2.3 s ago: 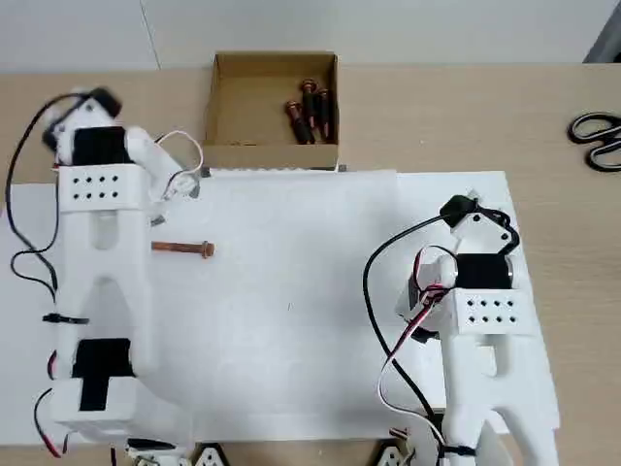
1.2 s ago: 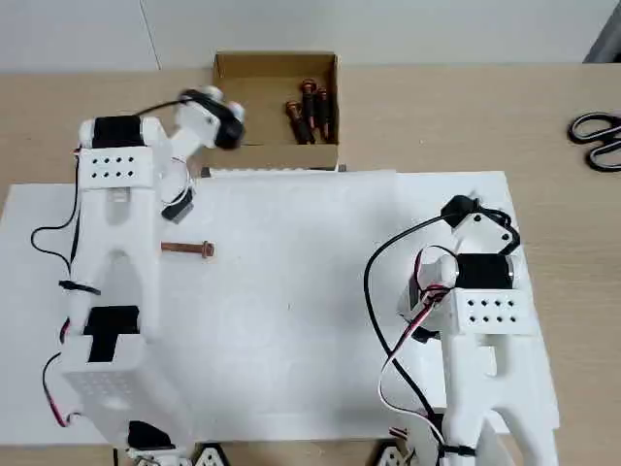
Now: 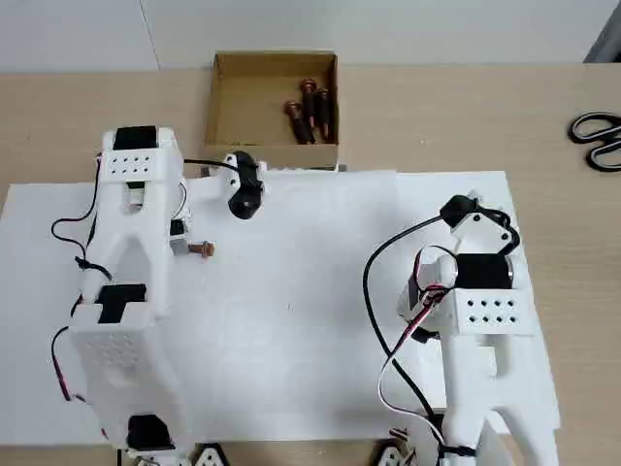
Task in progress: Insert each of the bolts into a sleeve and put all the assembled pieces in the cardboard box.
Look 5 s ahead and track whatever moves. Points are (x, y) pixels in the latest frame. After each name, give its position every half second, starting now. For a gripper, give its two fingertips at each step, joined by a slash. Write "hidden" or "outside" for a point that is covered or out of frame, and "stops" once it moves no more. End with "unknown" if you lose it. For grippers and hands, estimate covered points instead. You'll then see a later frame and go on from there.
copper bolt: (180, 249) (180, 250) (184, 247) (189, 244) hidden (168, 201) (184, 209) (212, 223) (240, 237) (243, 243) (247, 251)
left gripper: (175, 233)/(185, 252) (191, 243)/(196, 261) (196, 241)/(198, 254) (188, 221)/(192, 231) (165, 198)/(177, 202) (157, 194)/(177, 194) (171, 202)/(195, 198) (199, 217)/(224, 212) (228, 232)/(254, 225) (232, 237)/(258, 232) (236, 245)/(261, 240)
right gripper: (415, 289)/(434, 296) (415, 289)/(434, 296) (415, 289)/(434, 296) (417, 285)/(436, 291) (408, 280)/(429, 282) (376, 283)/(401, 276) (341, 285)/(367, 274) (303, 287)/(327, 273) (265, 288)/(288, 273) stops

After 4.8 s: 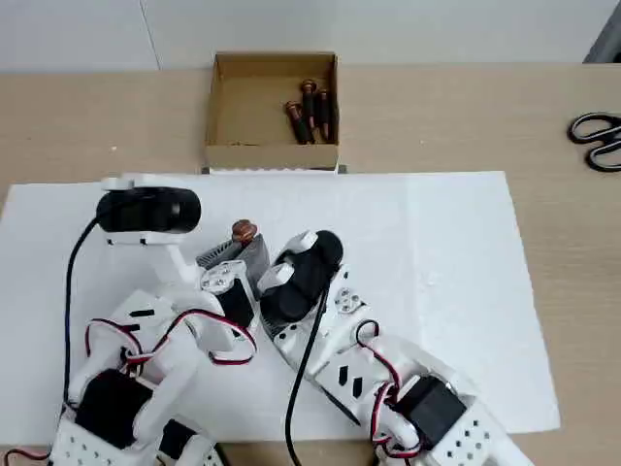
copper bolt: (245, 247) (249, 257) (263, 289) (268, 292) (273, 295) (290, 282) hidden hidden (330, 168) (295, 104) (278, 100)
black sleeve: hidden hidden hidden hidden hidden hidden hidden hidden (330, 170) (294, 104) (278, 99)
left gripper: (235, 241)/(260, 236) (239, 251)/(263, 247) (251, 284)/(272, 288) (239, 279)/(269, 295) (227, 273)/(267, 301) (180, 263)/(192, 265) (176, 276)/(186, 277) (177, 281)/(188, 282) stops
right gripper: (266, 290)/(289, 275) (268, 293)/(291, 278) (268, 300)/(291, 284) (269, 300)/(292, 283) (271, 299)/(293, 282) (286, 287)/(310, 273) (327, 275)/(350, 264) (334, 244)/(356, 235) (319, 174)/(341, 165) (285, 107)/(306, 100) (270, 100)/(289, 93)

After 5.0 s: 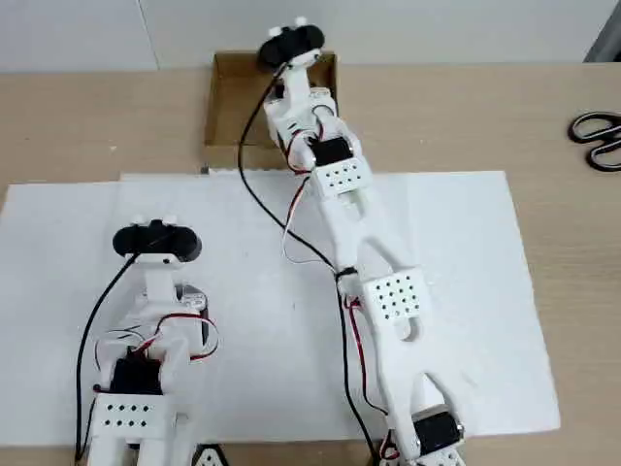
copper bolt: (278, 100) (265, 116) (256, 126) stops
black sleeve: (278, 99) (267, 117) (259, 129) stops
right gripper: (270, 100)/(289, 93) (269, 97)/(298, 87) (269, 96)/(305, 83) (273, 96)/(308, 85) (285, 100)/(317, 90) (313, 133)/(338, 126) (352, 207)/(375, 202) (392, 280)/(413, 278) (405, 306)/(423, 305) (408, 317)/(424, 317) (408, 320)/(423, 320)

